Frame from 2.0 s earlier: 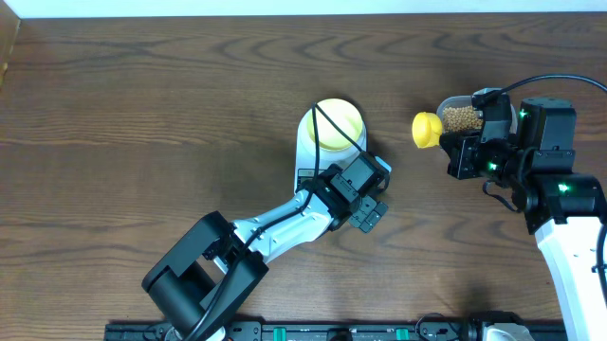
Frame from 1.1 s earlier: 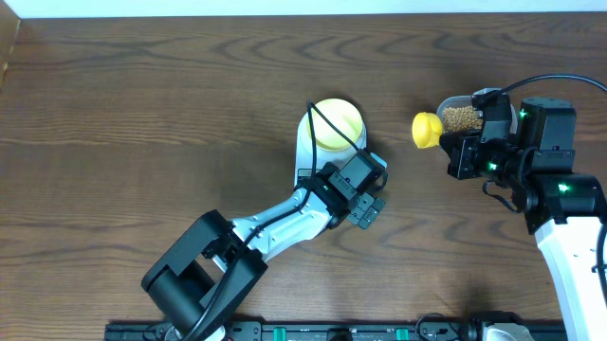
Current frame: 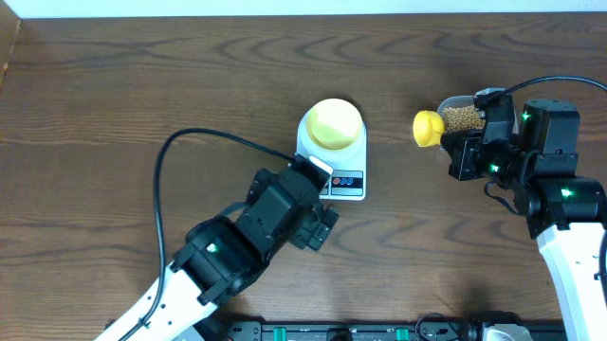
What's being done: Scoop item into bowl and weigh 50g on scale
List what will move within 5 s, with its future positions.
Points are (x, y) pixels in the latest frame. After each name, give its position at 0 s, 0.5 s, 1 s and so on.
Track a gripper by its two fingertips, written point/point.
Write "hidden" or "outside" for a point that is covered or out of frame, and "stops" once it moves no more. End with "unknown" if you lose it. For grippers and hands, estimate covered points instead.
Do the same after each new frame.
yellow scoop: (433, 131) (434, 132) (434, 133) (434, 134) (434, 136) (434, 136) (434, 136) (432, 136) (436, 131) (466, 88) (492, 64)
robot's left gripper: (284, 178)/(329, 208) (278, 183)/(321, 210) (256, 192)/(297, 215) (256, 178)/(295, 208) (252, 171)/(289, 204) (256, 164)/(292, 198) stops
robot's right gripper: (443, 138)/(443, 138) (443, 139)/(443, 139) (444, 139)/(444, 139) (444, 141)/(444, 141) (444, 143)/(444, 143) (444, 143)/(444, 143) (444, 143)/(444, 143) (440, 144)/(440, 144) (440, 144)/(440, 144) (474, 76)/(474, 76) (505, 59)/(505, 59)

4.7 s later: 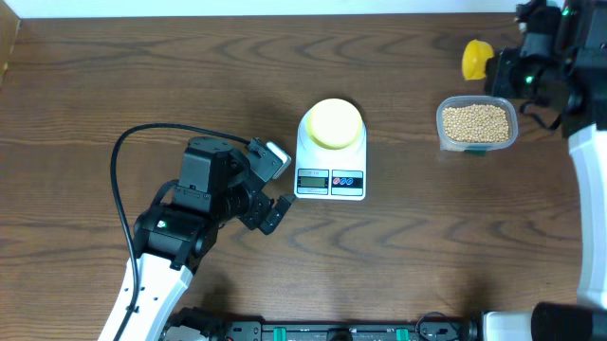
yellow scoop: (482, 63) (499, 65) (498, 76) (491, 83) (468, 90) stops
robot's left gripper: (256, 164)/(292, 198) (256, 164)/(292, 198) (256, 164)/(292, 198) (256, 164)/(292, 198) (256, 164)/(292, 198) (242, 159)/(280, 192) (266, 154)/(299, 192) (336, 178)/(364, 210) (338, 166)/(375, 186) (336, 174)/(374, 194) (333, 178)/(369, 203)
robot's right gripper: (491, 63)/(491, 63) (507, 64)/(507, 64) (506, 74)/(506, 74) (497, 81)/(497, 81) (475, 89)/(475, 89) stops

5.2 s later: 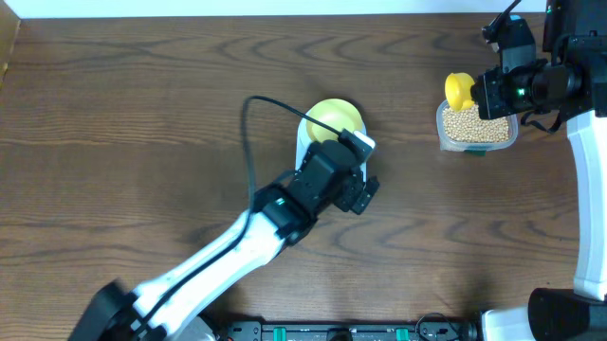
robot's left gripper: (334, 151)/(373, 178) (317, 137)/(360, 162) (335, 167)/(376, 188) (332, 179)/(373, 194) (333, 179)/(373, 193) (338, 178)/(377, 193) (337, 180)/(376, 198) (337, 179)/(375, 197) (338, 179)/(377, 197) (339, 180)/(377, 197) (345, 176)/(383, 195)

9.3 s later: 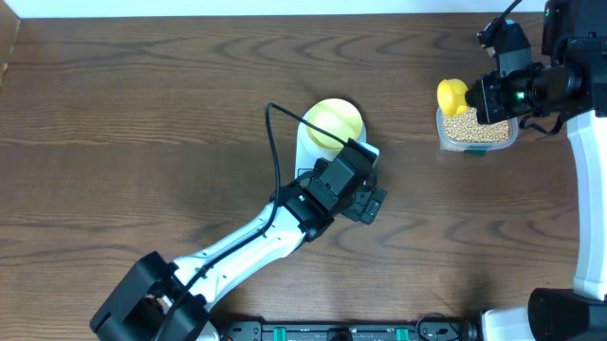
yellow scoop: (458, 99) (459, 98) (461, 98) (462, 98) (462, 96) (462, 94) (468, 89) (473, 85) (473, 78) (464, 81) (455, 86)
robot's left gripper: (340, 172)/(379, 194) (307, 163)/(349, 183) (249, 155)/(295, 169) (245, 166)/(291, 180) (245, 166)/(291, 180) (245, 166)/(291, 180) (245, 166)/(291, 180) (245, 166)/(290, 180) (245, 167)/(290, 181) (245, 167)/(290, 181) (290, 135)/(333, 148)
robot's right gripper: (467, 97)/(467, 97) (468, 95)/(468, 95) (470, 95)/(470, 95) (470, 96)/(470, 96) (470, 98)/(470, 98) (470, 95)/(470, 95) (476, 86)/(476, 86) (479, 81)/(479, 81) (484, 78)/(484, 78) (472, 81)/(472, 81) (467, 87)/(467, 87)

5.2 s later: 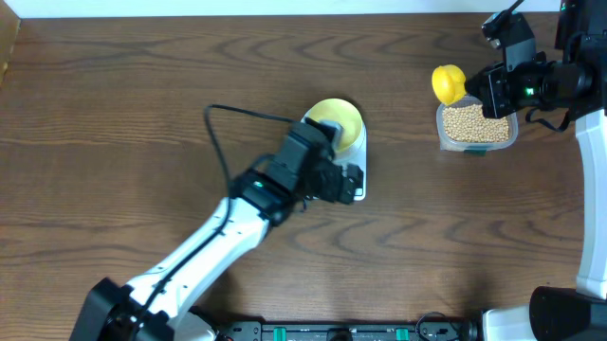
robot's left gripper: (322, 164)/(363, 177) (333, 174)/(373, 191) (336, 180)/(374, 201) stops

